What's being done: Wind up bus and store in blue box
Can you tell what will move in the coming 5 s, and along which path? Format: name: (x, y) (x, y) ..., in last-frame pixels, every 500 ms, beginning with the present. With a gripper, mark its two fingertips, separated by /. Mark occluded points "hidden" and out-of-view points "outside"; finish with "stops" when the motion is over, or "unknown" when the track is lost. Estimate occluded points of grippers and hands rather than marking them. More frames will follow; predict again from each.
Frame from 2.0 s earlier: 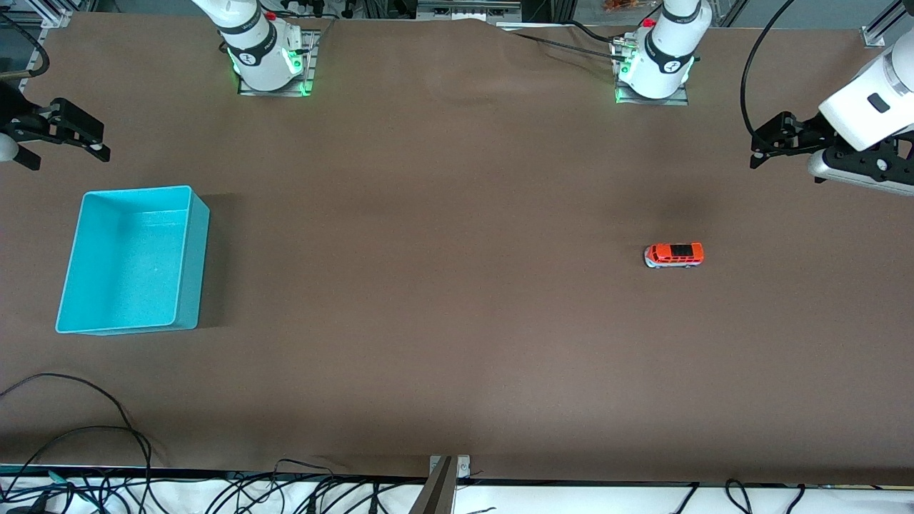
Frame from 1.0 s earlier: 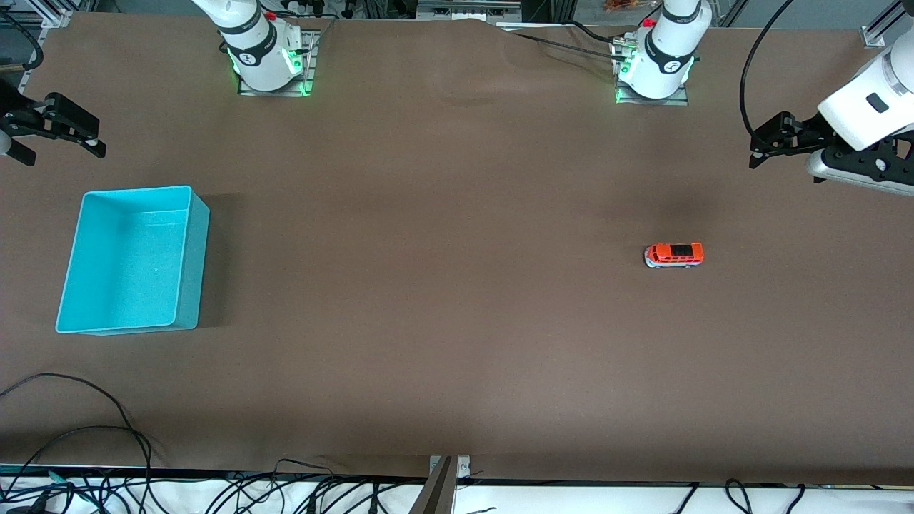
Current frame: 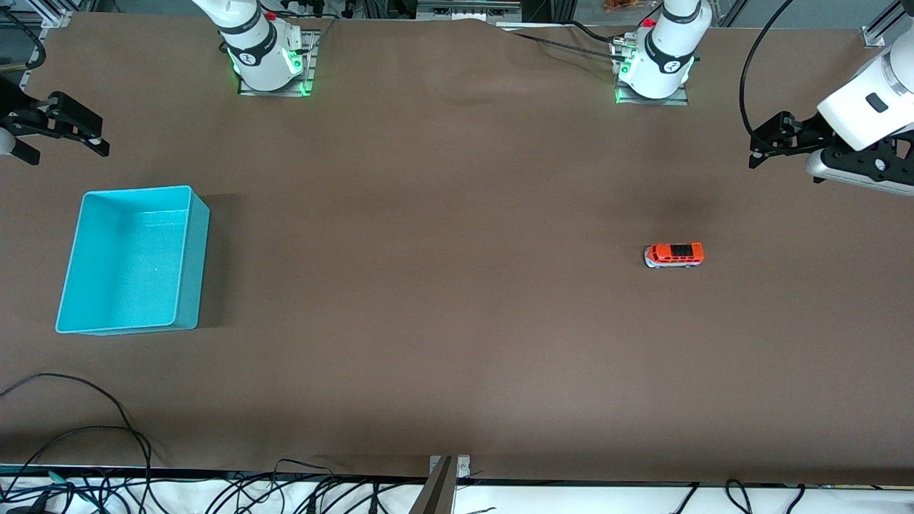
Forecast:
robot's left gripper: (754, 162)/(813, 176) (754, 162)/(813, 176) (753, 162)/(812, 176) (753, 162)/(812, 176) (752, 162)/(811, 176) (738, 172)/(793, 186) (738, 176)/(794, 190) (730, 186)/(777, 212) (728, 211)/(764, 249) (705, 226)/(724, 266) (698, 231)/(705, 271)

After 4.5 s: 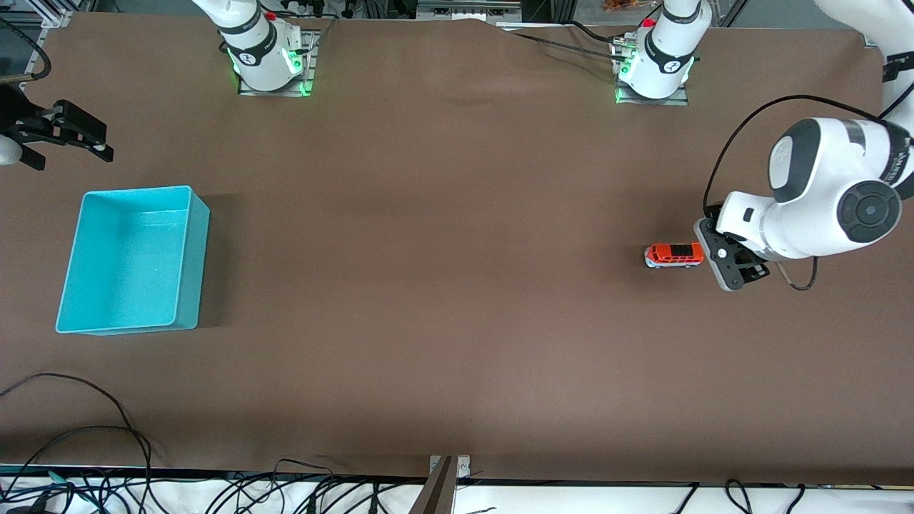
red toy bus: (674, 256) (674, 256) (674, 256) (674, 256) (674, 256) (674, 256) (674, 256) (700, 256) (743, 250) (763, 248) (705, 249)
robot's left gripper: (705, 226)/(724, 266) (698, 231)/(705, 271) (678, 228)/(682, 265) (673, 235)/(676, 270) (674, 244)/(674, 265) (674, 245)/(674, 264) (674, 245)/(674, 264) (699, 245)/(700, 264) (743, 240)/(744, 259) (763, 238)/(765, 257) (768, 235)/(772, 260)

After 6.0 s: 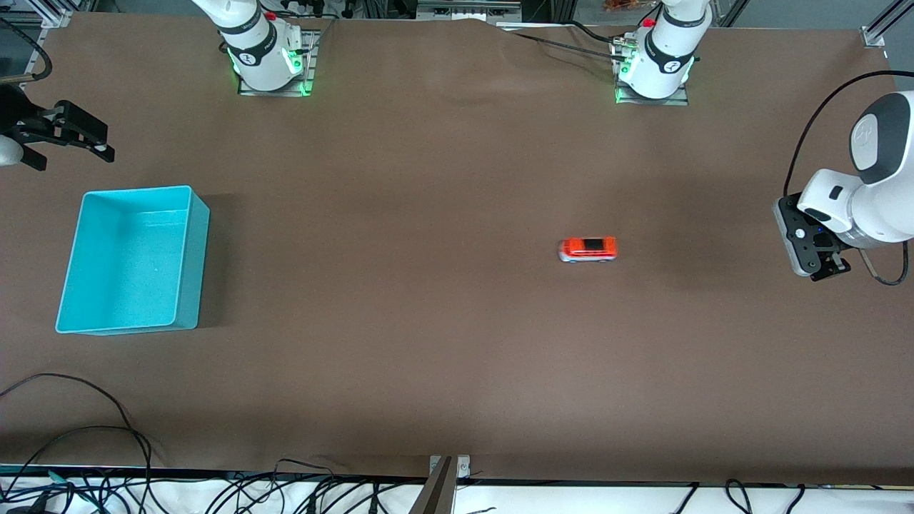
red toy bus: (588, 250) (411, 253) (231, 253) stops
robot's left gripper: (782, 221)/(798, 265) (748, 207)/(774, 247) (750, 199)/(782, 240) (759, 202)/(799, 241) (751, 191)/(805, 217) (762, 169)/(818, 188) (761, 167)/(819, 181) (764, 160)/(823, 174) stops
robot's right gripper: (47, 164)/(109, 156) (48, 164)/(109, 156) (48, 164)/(109, 156) (48, 164)/(109, 156) (48, 165)/(110, 156) (51, 166)/(112, 159) (59, 172)/(119, 165) (64, 174)/(122, 167) (78, 176)/(135, 169) (116, 194)/(168, 186) (149, 207)/(197, 199)

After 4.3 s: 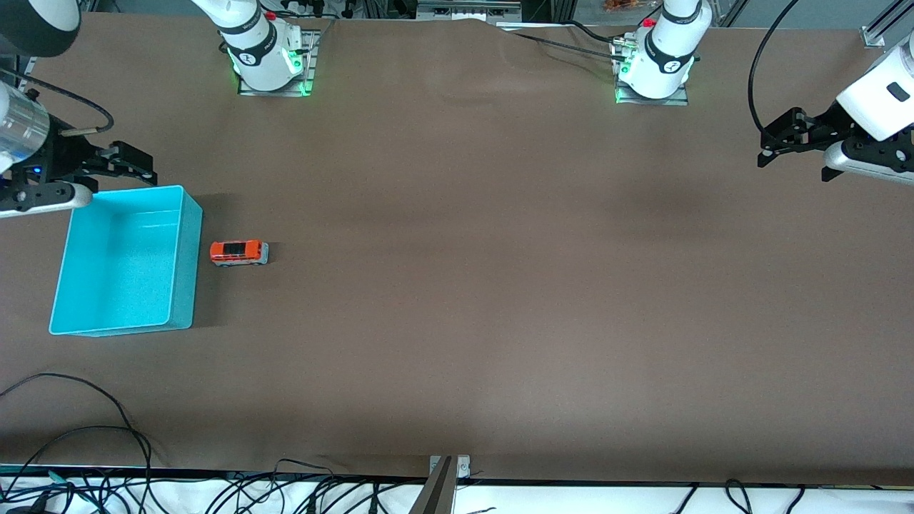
robot's right gripper: (99, 187)/(152, 180) (137, 203)/(187, 194) (166, 214)/(211, 207) (188, 215)/(230, 210) (203, 218)/(243, 215) (212, 216)/(248, 224) (216, 217)/(244, 238) (223, 227)/(242, 254) (225, 231)/(239, 261) (226, 235)/(239, 265) (233, 236)/(246, 265)

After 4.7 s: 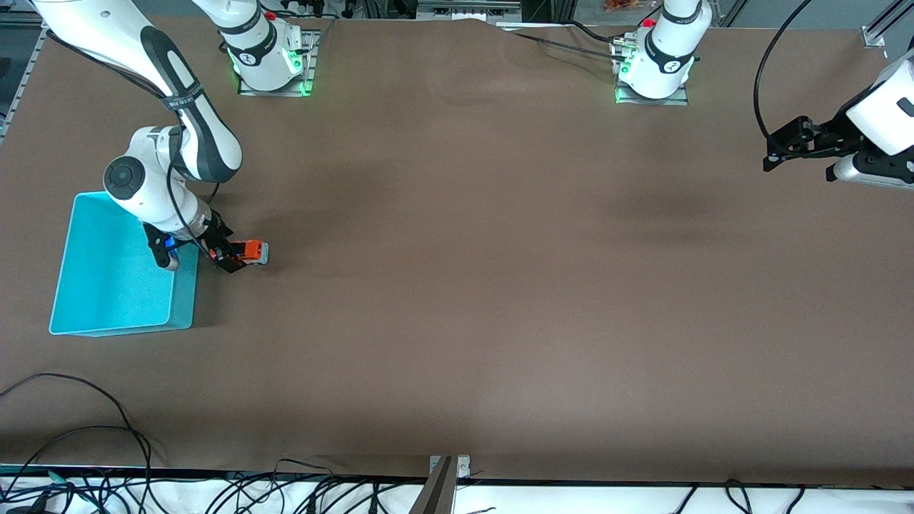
red toy bus: (238, 253) (236, 253) (233, 254) (205, 239) (171, 220) (152, 222) (133, 225) (114, 227) (117, 241) stops
robot's right gripper: (229, 236)/(241, 265) (237, 242)/(245, 262) (235, 246)/(244, 262) (214, 233)/(227, 247) (165, 215)/(187, 223) (116, 210)/(141, 215) (109, 217)/(133, 219) (108, 223)/(132, 223) (109, 238)/(133, 238) (104, 240)/(138, 242) (75, 227)/(120, 232)

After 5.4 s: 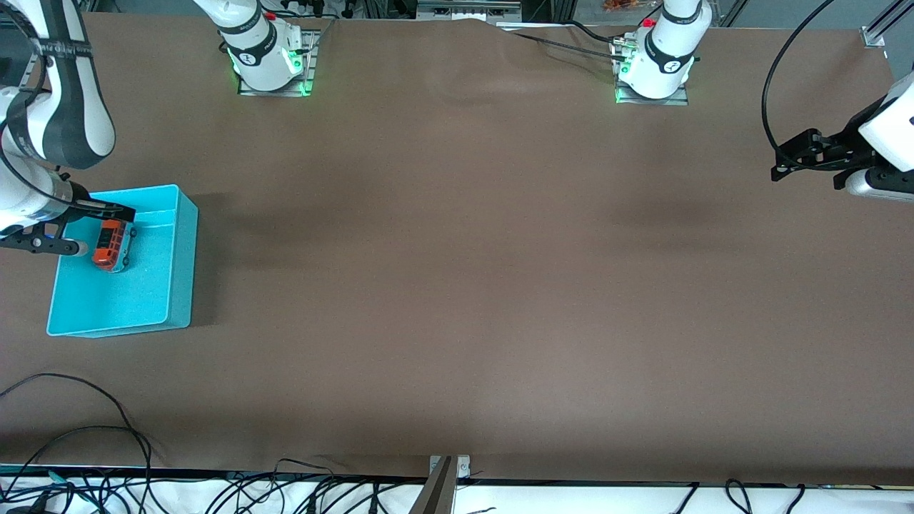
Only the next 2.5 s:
robot's right gripper: (83, 211)/(129, 218) (92, 177)/(137, 187) (96, 159)/(144, 167) (106, 160)/(156, 165) (92, 154)/(146, 156) (91, 154)/(145, 154)

